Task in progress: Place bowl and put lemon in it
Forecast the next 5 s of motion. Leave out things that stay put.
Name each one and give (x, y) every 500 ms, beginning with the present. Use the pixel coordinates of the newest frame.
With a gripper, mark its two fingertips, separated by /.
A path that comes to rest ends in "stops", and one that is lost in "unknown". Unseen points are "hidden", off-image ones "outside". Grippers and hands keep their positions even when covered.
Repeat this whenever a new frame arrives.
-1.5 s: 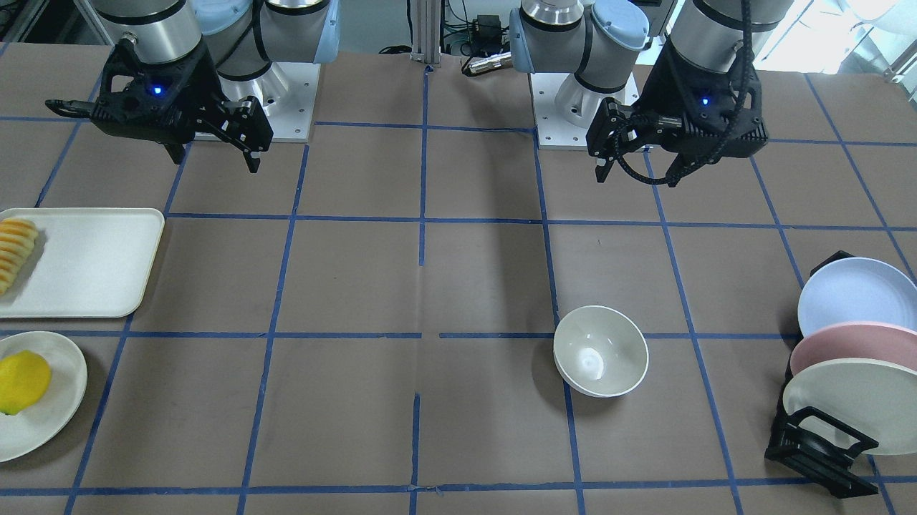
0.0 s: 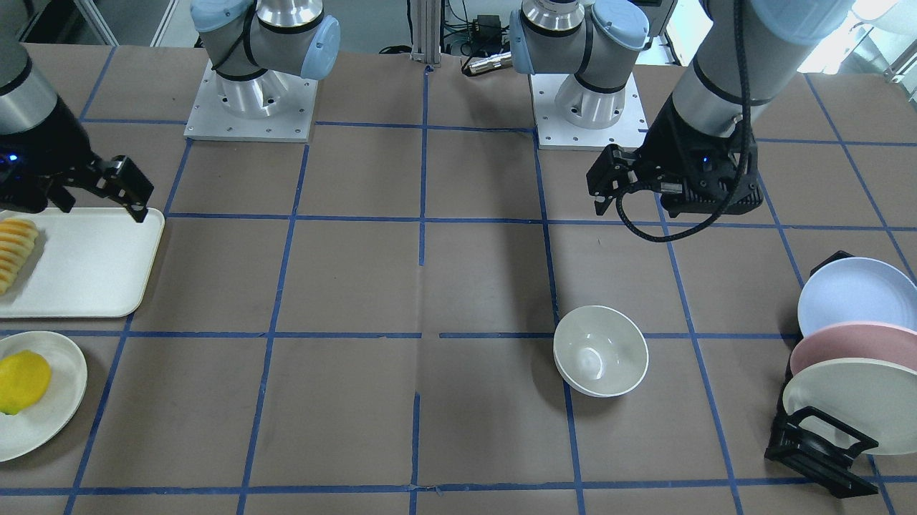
white bowl: (600, 351) (600, 351) (600, 351) (599, 350) (595, 348) (591, 345) (554, 338) (508, 330) (451, 320) (422, 319) (421, 325)
yellow lemon: (21, 382) (21, 382) (21, 382) (20, 382) (16, 383) (12, 383) (17, 362) (25, 335) (76, 317) (153, 301) (243, 293)
robot's left gripper: (665, 213)/(600, 210) (663, 273)/(602, 273) (671, 311)/(617, 315) (668, 345)/(617, 345) (655, 351)/(609, 349) (626, 352)/(622, 352) (626, 353)/(626, 353) (557, 338)/(557, 338) (468, 317)/(468, 317) (459, 320)/(459, 320) (484, 330)/(458, 332)
robot's right gripper: (138, 218)/(69, 209) (51, 296)/outside (26, 352)/outside (37, 375)/outside (47, 378)/outside (36, 378)/outside (16, 350)/outside (46, 326)/outside (100, 310)/(53, 307) (178, 294)/(134, 291) (280, 276)/(236, 274)

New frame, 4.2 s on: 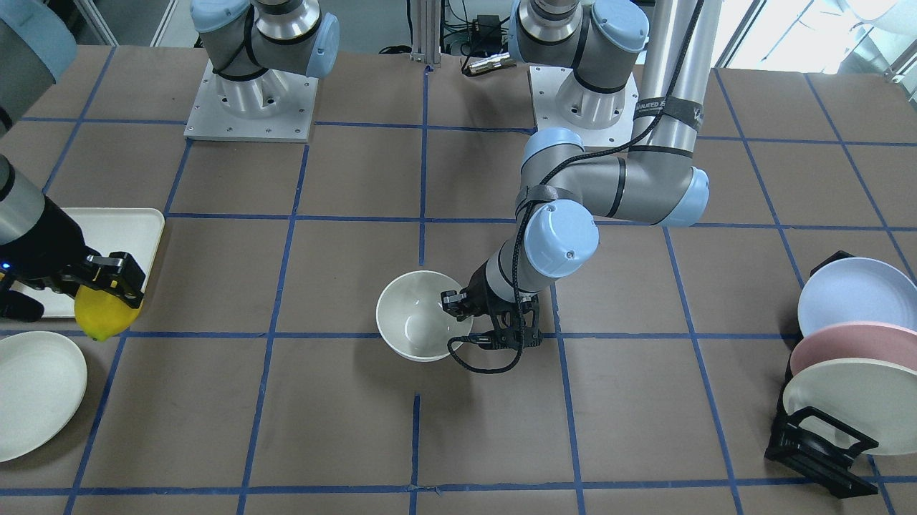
yellow lemon: (105, 309) (200, 293) (283, 294) (366, 296) (390, 312) (413, 327) (424, 335) stops
robot's left gripper: (460, 316)/(460, 316) (460, 325)/(459, 325) (526, 327)/(480, 330) (620, 269)/(559, 268) (657, 213)/(589, 212) (661, 205)/(592, 202) (662, 200)/(593, 195) (663, 192)/(594, 188) stops
robot's right gripper: (135, 302)/(90, 299) (228, 286)/(185, 283) (316, 269)/(274, 267) (386, 284)/(346, 284) (433, 308)/(395, 309) (447, 323)/(411, 325) (444, 326)/(409, 328) (447, 324)/(400, 326) (424, 310)/(366, 309) (317, 281)/(252, 270) (256, 212)/(186, 200)

